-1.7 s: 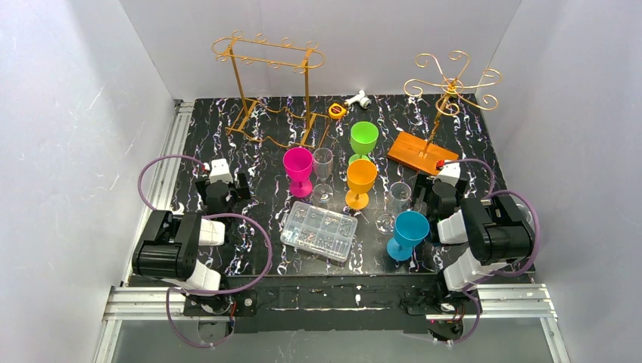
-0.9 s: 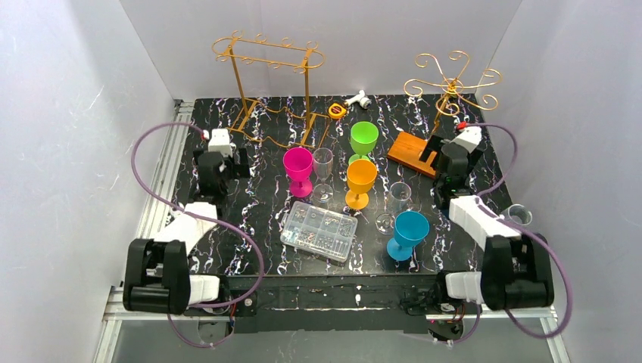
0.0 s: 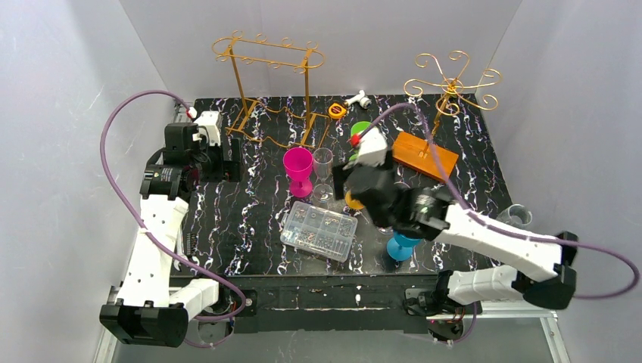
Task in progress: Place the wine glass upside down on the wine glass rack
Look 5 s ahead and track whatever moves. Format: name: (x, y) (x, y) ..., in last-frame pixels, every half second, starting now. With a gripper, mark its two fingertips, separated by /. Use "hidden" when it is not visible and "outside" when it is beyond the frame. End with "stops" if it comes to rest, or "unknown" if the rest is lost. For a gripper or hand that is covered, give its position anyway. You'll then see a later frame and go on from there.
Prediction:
clear plastic organizer box: (319, 231) (319, 231) (301, 225) (282, 218) (265, 210) (256, 195) (249, 186) (235, 181) (220, 177) (214, 177) (215, 180)
robot's left gripper: (212, 170)/(243, 171) (209, 173)/(240, 174) (208, 175)/(239, 177) (208, 179)/(240, 183) (215, 218)/(238, 230) (204, 214)/(226, 225) (200, 200)/(224, 206) (199, 193)/(223, 197) (193, 194)/(218, 197) stops
robot's right gripper: (338, 175)/(371, 167) (345, 230)/(361, 224) (353, 236)/(363, 232) (341, 238)/(349, 235) (312, 240)/(319, 237) (279, 231)/(287, 227) (286, 213)/(293, 209) (277, 195)/(284, 192) (263, 188)/(270, 184) (234, 199)/(241, 195) (248, 187)/(253, 184)

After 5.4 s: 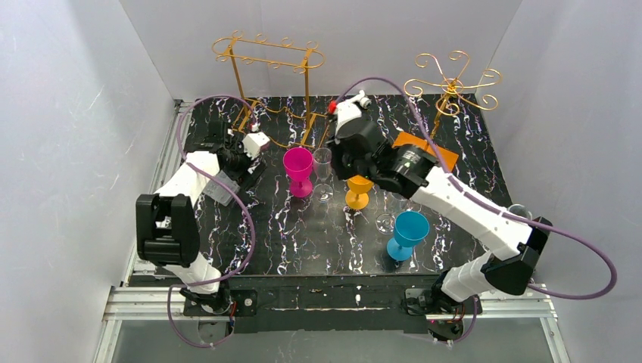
clear plastic organizer box: (216, 183) (217, 183) (207, 181) (206, 180) (207, 179) (208, 178) (198, 177) (185, 176) stops
robot's left gripper: (238, 169)/(254, 186) (239, 169)/(245, 179) (216, 181)/(222, 193) (188, 176)/(203, 198) (209, 155)/(234, 169) (232, 162)/(254, 165) (233, 175)/(254, 178) (199, 189)/(222, 191) (219, 167)/(245, 169) (225, 162)/(250, 165) (225, 163)/(250, 166)
robot's right gripper: (331, 163)/(333, 163) (364, 123)/(367, 123) (378, 108)/(381, 108) (411, 95)/(423, 96) (419, 86)/(439, 90) (426, 99)/(433, 100) (424, 96)/(430, 97) (424, 95)/(430, 96) (433, 75)/(446, 77) (448, 78)/(462, 82) (451, 81)/(463, 84)

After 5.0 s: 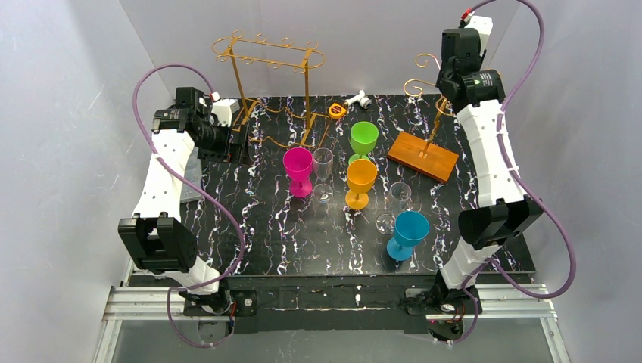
gold scroll rack with wooden base: (438, 120) (438, 120) (430, 114) (421, 114) (414, 127) (416, 137) (415, 141) stops
robot's right gripper: (451, 79)/(465, 82) (452, 81)/(458, 82) (451, 82)/(452, 82) (423, 91)/(424, 91) (428, 91)/(429, 91) (430, 106)/(431, 106) (432, 112)/(433, 113) (422, 112)/(423, 112) (419, 100)/(447, 102) (368, 154)/(394, 147) (383, 202)/(402, 195)

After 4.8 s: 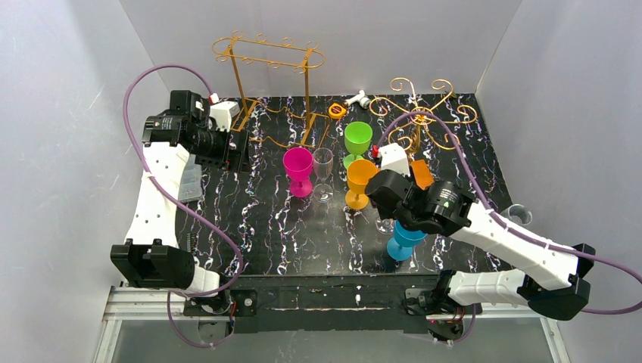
clear wine glass: (395, 206) (395, 206) (394, 206) (384, 196) (351, 185) (306, 168) (294, 156) (286, 149) (286, 153) (286, 157) (280, 167)
robot's left gripper: (225, 168)/(251, 173) (225, 169)/(251, 173) (224, 170)/(251, 175) (229, 175)/(254, 179) (238, 183)/(260, 186) (251, 183)/(270, 185) (257, 188)/(266, 189) (253, 183)/(256, 184) (250, 179)/(257, 181) (251, 174)/(252, 175) (235, 150)/(235, 150)
robot's right gripper: (383, 202)/(402, 195) (378, 194)/(396, 188) (387, 194)/(392, 192) (380, 189)/(380, 189) (354, 173)/(354, 173) (305, 154)/(305, 154) (292, 139)/(293, 139) (292, 141)/(293, 141) (294, 147)/(295, 147) (291, 162)/(307, 155) (311, 164)/(336, 151)

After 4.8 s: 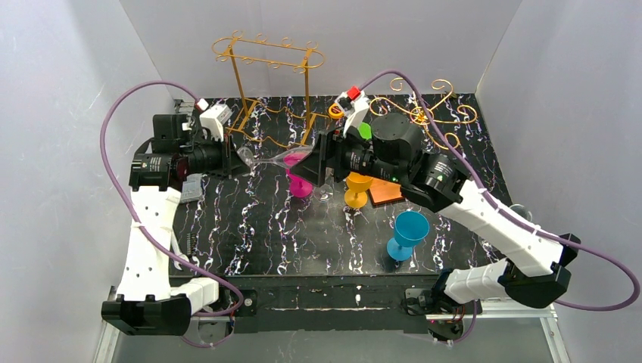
clear wine glass: (285, 159) (275, 174) (268, 179) (268, 170) (285, 154) (367, 106) (417, 109) (443, 128) (449, 141) (446, 148) (442, 159)
robot's left gripper: (249, 170)/(250, 170) (231, 147)/(231, 148) (226, 138)/(227, 139) (234, 139)/(235, 139) (235, 133)/(236, 136) (228, 112)/(255, 135) (239, 129)/(263, 143) (242, 131)/(265, 147) (248, 137)/(269, 153) (300, 113)/(316, 128) (367, 122)/(381, 130)
robot's right gripper: (291, 167)/(311, 158) (315, 158)/(342, 144) (279, 181)/(300, 160) (269, 199)/(284, 178) (270, 194)/(280, 181) (307, 160)/(324, 148) (382, 127)/(405, 122) (421, 144)/(445, 143) (436, 161)/(460, 165) (428, 164)/(452, 166) (428, 178)/(451, 180)

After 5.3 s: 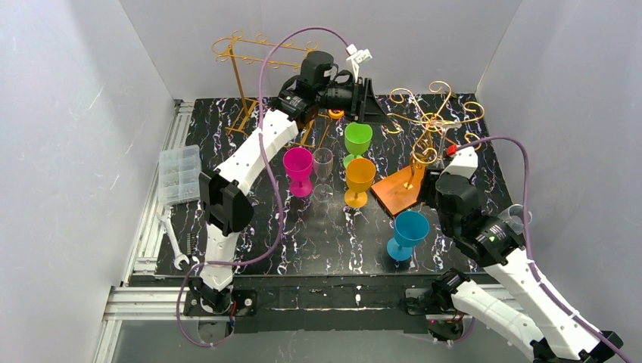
clear wine glass: (439, 163) (437, 161) (437, 149) (422, 142) (417, 150) (415, 155) (418, 158) (421, 161) (413, 157) stops
gold scroll rack with wooden base: (422, 149) (422, 149) (415, 137) stops
robot's left gripper: (386, 120)/(391, 122) (394, 127)/(395, 127) (384, 115)/(386, 115) (380, 107)/(388, 110) (371, 105)/(385, 111) (367, 110)/(381, 115) (365, 108)/(380, 114) (365, 108)/(379, 113) (364, 108)/(380, 114) (354, 105)/(372, 110) (342, 87)/(355, 92)
robot's right gripper: (424, 180)/(446, 182) (422, 176)/(444, 178) (424, 160)/(445, 163) (407, 156)/(427, 155) (405, 165)/(425, 161) (403, 170)/(422, 164) (412, 170)/(432, 167) (409, 171)/(431, 171) (409, 168)/(440, 167) (425, 136)/(455, 136) (433, 115)/(440, 117)

